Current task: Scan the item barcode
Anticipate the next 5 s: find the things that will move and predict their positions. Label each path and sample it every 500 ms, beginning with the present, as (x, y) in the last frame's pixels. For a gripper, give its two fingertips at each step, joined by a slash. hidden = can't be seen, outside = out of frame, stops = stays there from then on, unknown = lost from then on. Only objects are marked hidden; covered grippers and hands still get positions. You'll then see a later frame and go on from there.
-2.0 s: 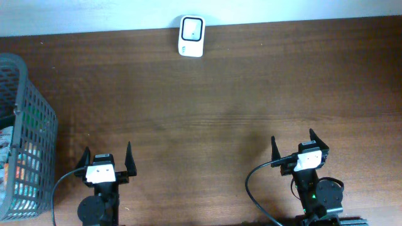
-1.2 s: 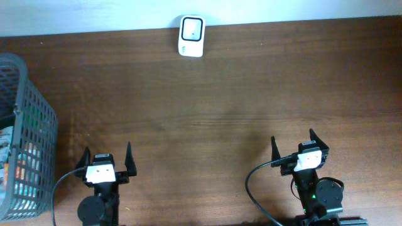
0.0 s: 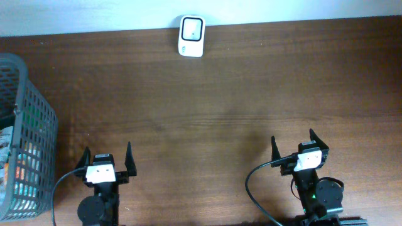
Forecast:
small orange tissue pack: (14, 171) (14, 171) (14, 171) hidden (14, 171) (14, 171) (14, 171) (14, 173) (8, 170) (8, 160) (13, 146)
robot's left gripper: (90, 147)/(126, 144) (90, 148)/(125, 144) (87, 144)/(124, 141) (83, 111)/(121, 111) (53, 89)/(91, 78) outside outside/(1, 153) (5, 188)/(16, 168) (9, 178)/(9, 178) outside outside

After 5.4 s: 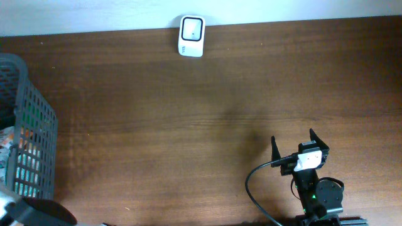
small orange tissue pack: (17, 136) (17, 136) (17, 136) (18, 123) (20, 92) (92, 76) (198, 91) (230, 107) (241, 116) (241, 119) (236, 117)
robot's left gripper: outside outside/(10, 131) outside/(15, 131) (18, 141)/(18, 141) outside (93, 67)/(93, 67) (203, 91)/(203, 91) (230, 106)/(230, 106) (245, 117)/(245, 117) (238, 114)/(238, 114) (226, 113)/(239, 110)

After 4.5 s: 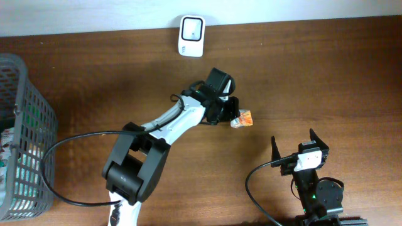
jar with green lid: (29, 118) (29, 118) (29, 118) hidden (29, 118) (29, 118) hidden (1, 83) (25, 67) (113, 69) (158, 97)
robot's left gripper: (238, 114)/(238, 114) (226, 113)/(239, 110) (155, 58)/(173, 56) outside outside/(12, 106) (16, 123)/(36, 107) (24, 124)/(37, 114) outside/(10, 87) outside (100, 65)/(118, 61) (161, 100)/(176, 101)

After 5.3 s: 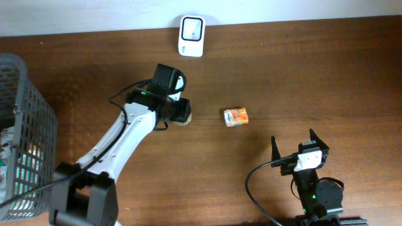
jar with green lid: (181, 115) (186, 120) (194, 122) (190, 121) stops
flat green and white packet: (6, 149) (6, 149) (6, 149) hidden (6, 149) (6, 149) (6, 149) (5, 147) hidden (14, 135) (74, 110)
robot's left gripper: (172, 109)/(187, 111) (174, 118)/(189, 119) (183, 117)/(205, 119) (118, 58)/(155, 54) outside outside/(16, 137) outside/(26, 148) outside/(6, 154) outside outside (73, 78)/(73, 78)

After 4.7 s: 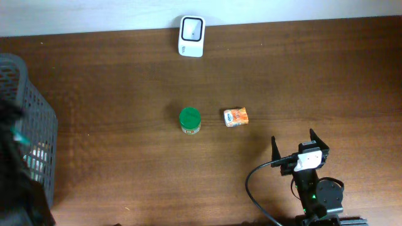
flat green and white packet: (14, 135) (114, 94) (130, 108) (142, 120) stops
robot's left gripper: outside (114, 89)/(114, 89) (141, 108)/(143, 107) (142, 91)/(163, 82) outside outside outside outside/(17, 169) (0, 172)/(14, 154) (9, 183)/(23, 166) (4, 175)/(16, 160)

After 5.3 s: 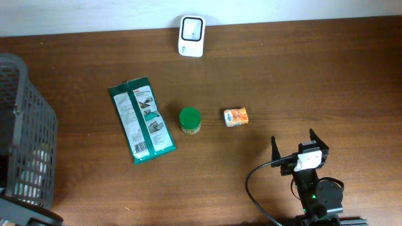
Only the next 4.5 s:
jar with green lid: (190, 121) (190, 121) (190, 121) (190, 121) (190, 121) (190, 121) (190, 121) (190, 121) (195, 122) (200, 124)
light teal soft pack: (18, 178) (18, 178) hidden hidden hidden hidden (87, 82) (162, 100) (169, 106) (176, 111)
robot's left gripper: (12, 181)/(23, 166) (13, 199)/(26, 182) (7, 201)/(23, 184) outside/(15, 184) (5, 188)/(5, 188) outside (113, 85)/(113, 85) (165, 101)/(165, 101) (168, 109)/(168, 109) (182, 115)/(182, 115)

